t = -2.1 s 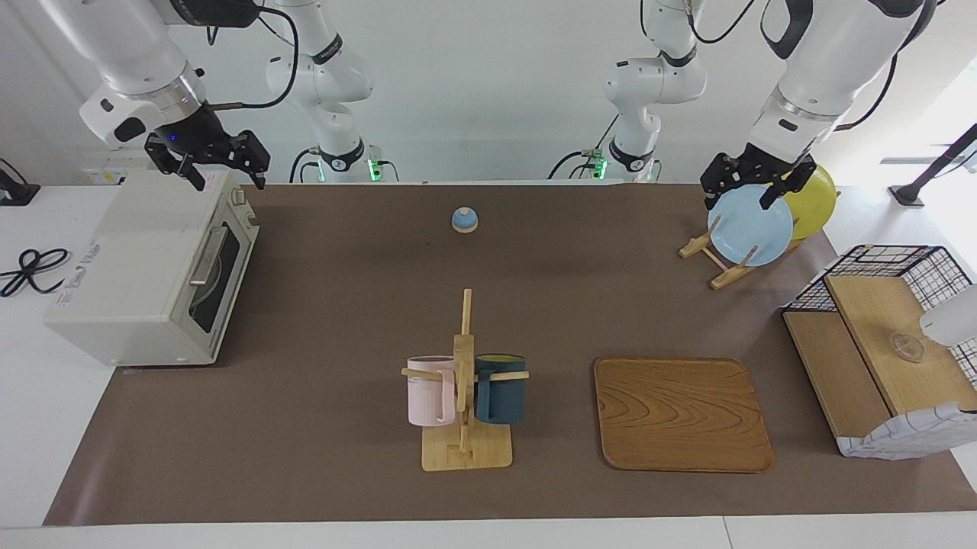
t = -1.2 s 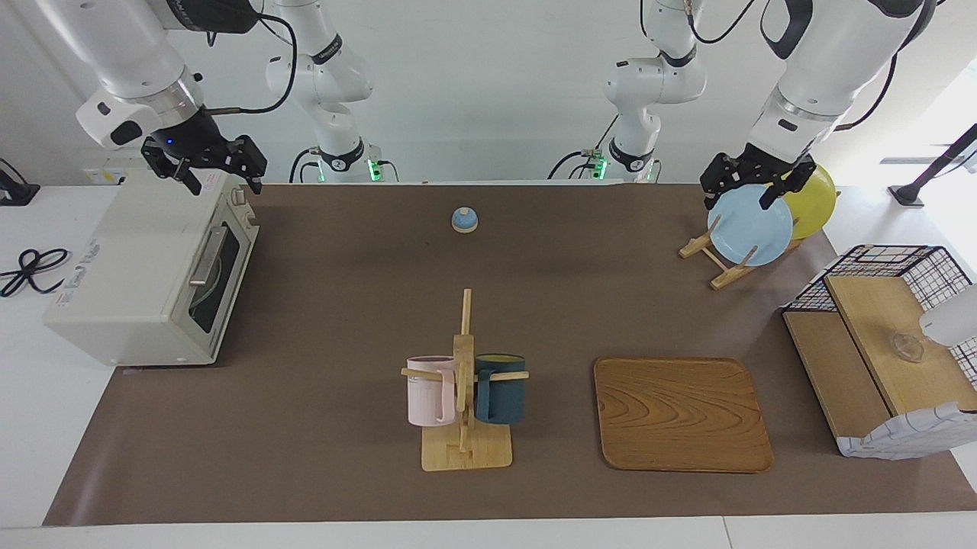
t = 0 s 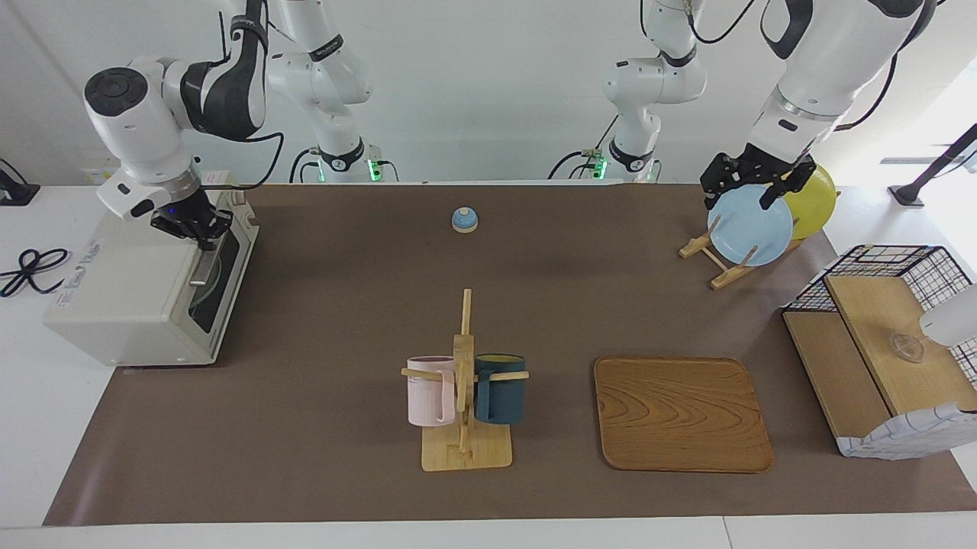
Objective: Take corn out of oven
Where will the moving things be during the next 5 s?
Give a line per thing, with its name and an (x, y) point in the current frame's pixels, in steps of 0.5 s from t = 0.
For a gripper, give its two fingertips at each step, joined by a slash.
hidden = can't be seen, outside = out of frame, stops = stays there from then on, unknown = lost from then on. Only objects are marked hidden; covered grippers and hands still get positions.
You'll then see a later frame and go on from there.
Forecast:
oven door with glass window: (215, 285) (216, 285) (223, 284) (234, 285) (249, 289) (261, 295) (267, 300) stops
robot's right gripper: (207, 246)/(208, 246) (208, 247)/(208, 247) (227, 250)/(227, 250) (248, 257)/(248, 257) (278, 274)/(278, 274) (299, 293)/(300, 293) (310, 309)/(311, 309) (313, 311)/(313, 311) (311, 309)/(313, 309) (270, 283)/(290, 285) (255, 276)/(275, 278)

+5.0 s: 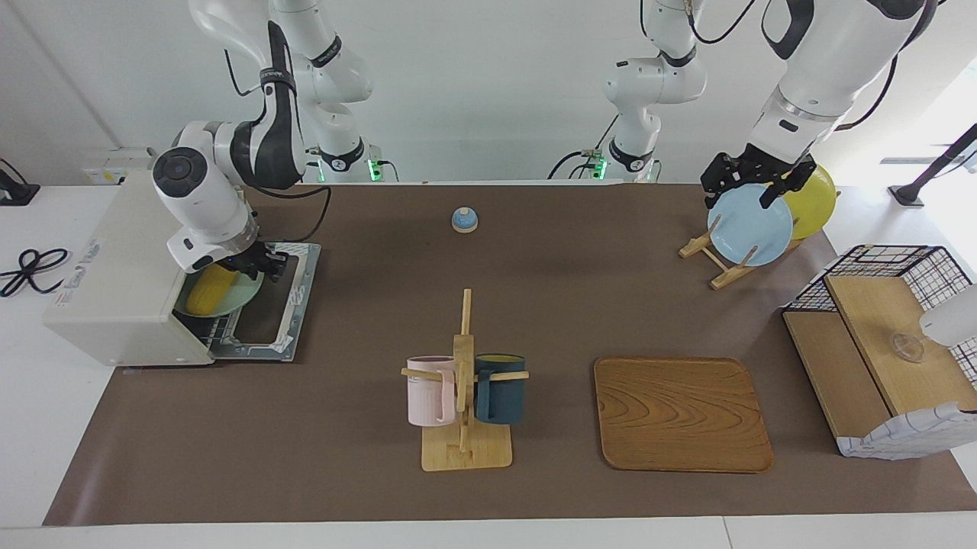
light green plate: (218, 282) (218, 282) (219, 277) (230, 274) (275, 261) (350, 235) (412, 248) (461, 279) (471, 284) stops
yellow corn cob: (218, 281) (218, 280) (219, 276) (225, 271) (269, 258) (343, 233) (407, 245) (456, 274) (465, 281) (469, 285) (472, 287)
robot's left gripper: (713, 205)/(764, 203) (713, 205)/(764, 203) (713, 205)/(764, 203) (713, 205)/(764, 203) (713, 205)/(764, 203) (712, 205)/(764, 203) (713, 205)/(764, 203) (713, 205)/(764, 203) (713, 205)/(764, 203) (712, 207)/(763, 206) (658, 215)/(708, 220)
robot's right gripper: (255, 276)/(274, 278) (258, 276)/(277, 278) (261, 274)/(263, 275) (272, 267)/(273, 267) (319, 251)/(320, 251) (398, 225)/(399, 225) (455, 243)/(456, 243) (500, 280)/(501, 281) (506, 282)/(516, 283) (494, 279)/(519, 281) (393, 236)/(423, 239)

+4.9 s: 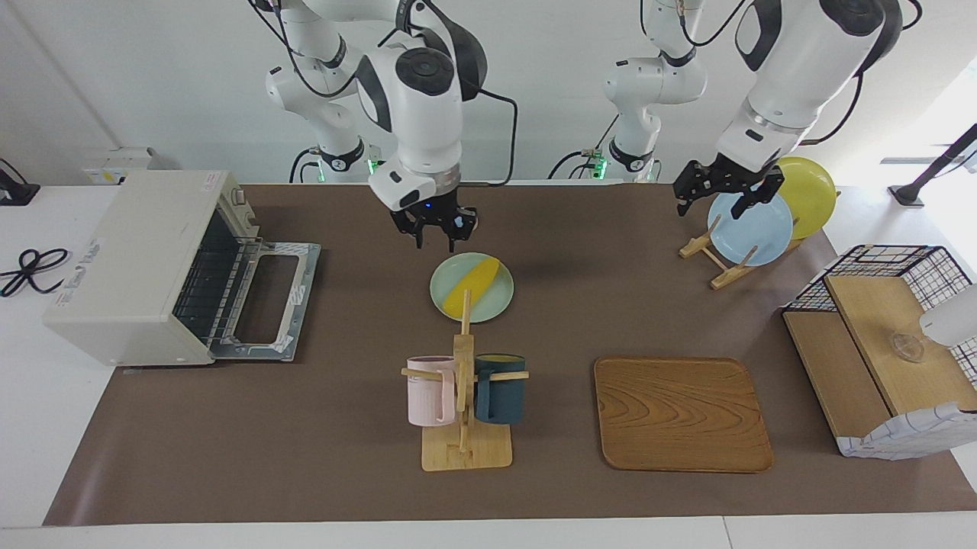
yellow corn cob: (472, 287) (472, 287) (472, 287) (472, 287) (472, 287) (472, 287) (471, 287) (466, 287) (493, 281) (557, 292) (624, 330)
robot's left gripper: (684, 213)/(734, 215) (580, 217)/(626, 230) (513, 230)/(551, 250) (478, 249)/(514, 272) (460, 272)/(495, 295) (461, 277)/(493, 300) (453, 276)/(485, 297) (459, 283)/(479, 294) (472, 279)/(493, 289) (535, 281)/(560, 287) (617, 326)/(643, 327)
robot's right gripper: (420, 246)/(449, 249) (310, 211)/(360, 214) (259, 206)/(311, 208) (245, 199)/(299, 197) (224, 193)/(278, 191) (215, 201)/(269, 199) (216, 200)/(270, 198) (217, 200)/(271, 198) stops

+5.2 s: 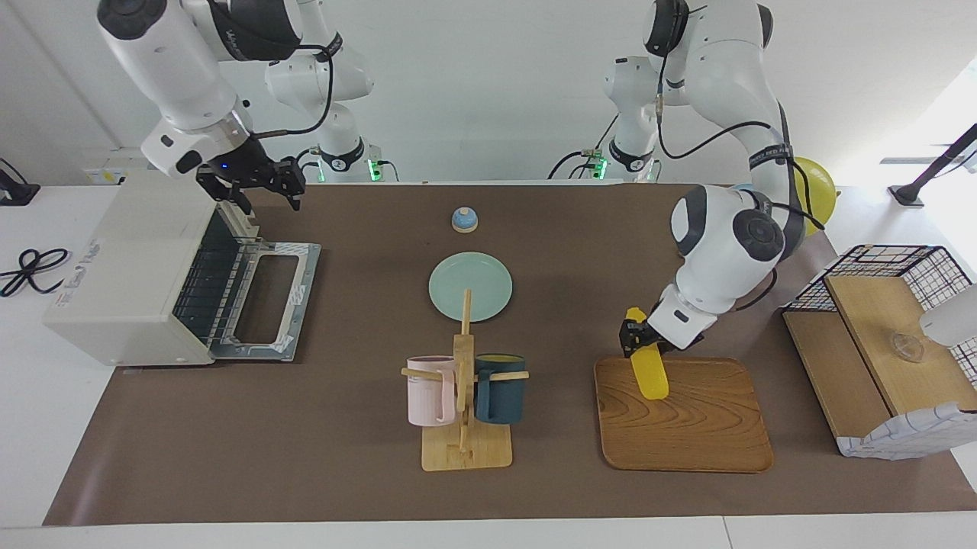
oven door with glass window: (267, 300) (267, 300) (267, 300) (267, 300) (267, 300) (267, 300) (263, 297) (235, 288) (216, 285) stops
yellow corn cob: (646, 352) (656, 391) (654, 405) stops
robot's left gripper: (630, 354)/(656, 355) (649, 400)/(674, 400) (641, 408)/(666, 407) (641, 409)/(666, 410) (636, 405)/(679, 406) (658, 377)/(703, 377) (714, 304)/(765, 302) (725, 228)/(778, 226) (711, 196)/(762, 193) (716, 202)/(768, 200) (713, 205)/(764, 203)
robot's right gripper: (248, 209)/(295, 206) (318, 246)/(323, 246) (340, 272)/(340, 272) (331, 274)/(332, 274) (327, 270)/(327, 270) (319, 270)/(320, 270) (314, 264)/(314, 264) (259, 241)/(259, 241) (217, 229)/(217, 229) (232, 207)/(241, 206) (219, 183)/(270, 176)

